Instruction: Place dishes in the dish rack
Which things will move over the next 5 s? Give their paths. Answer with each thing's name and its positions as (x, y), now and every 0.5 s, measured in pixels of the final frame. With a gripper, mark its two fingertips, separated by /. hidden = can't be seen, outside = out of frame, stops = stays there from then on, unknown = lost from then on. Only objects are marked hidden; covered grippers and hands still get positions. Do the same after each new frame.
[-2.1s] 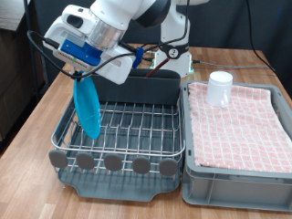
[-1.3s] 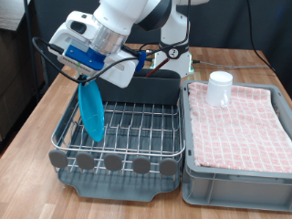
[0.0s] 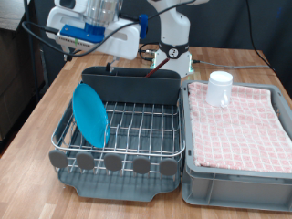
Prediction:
gripper: (71, 60)/(105, 69) (71, 28)/(108, 36) (83, 33)/(120, 38) (128, 41)/(166, 42) (145, 42)/(182, 43) (185, 37)/(221, 39) (218, 32)/(253, 34) (227, 32)/(260, 33) (230, 42)/(261, 42) (233, 61)/(264, 61) (230, 73)/(260, 72)

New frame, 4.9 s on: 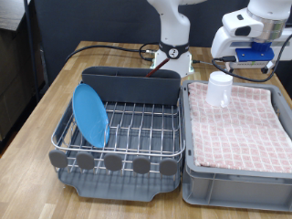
white mug: (219, 89) (219, 89) (219, 89) (219, 89) (219, 89) (220, 89) (220, 89) (222, 85) (225, 73) (224, 66) (213, 70)
gripper: (230, 72)/(260, 72) (225, 74)/(255, 74) (221, 80)/(250, 80) (217, 88)/(246, 88) (214, 96)/(242, 95) (213, 99)/(241, 98) (222, 99)/(231, 99) (225, 97)/(228, 97) (231, 82)/(233, 82) (230, 72)/(233, 72) (217, 74)/(220, 75)

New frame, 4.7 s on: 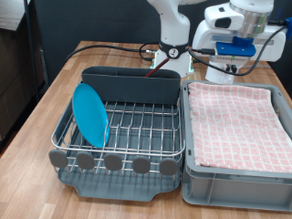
white mug: (222, 65) (208, 74) (194, 82) (184, 91) (184, 99) (187, 107) (185, 121) (181, 136) (176, 152) (172, 160) (169, 169)
gripper: (227, 72)/(229, 72) (212, 77)/(215, 77) (205, 84)/(209, 84) (186, 96)/(189, 97) (189, 102)/(192, 103) (196, 108)/(199, 109) (194, 122)/(198, 122) (187, 140)/(191, 140) (181, 155)/(185, 155) (176, 166)/(179, 166) (174, 174)/(177, 174)

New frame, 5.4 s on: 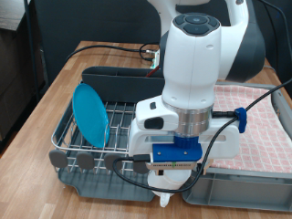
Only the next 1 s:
gripper: (164, 173)/(193, 173) (163, 162)/(205, 161) (169, 137)/(214, 137)

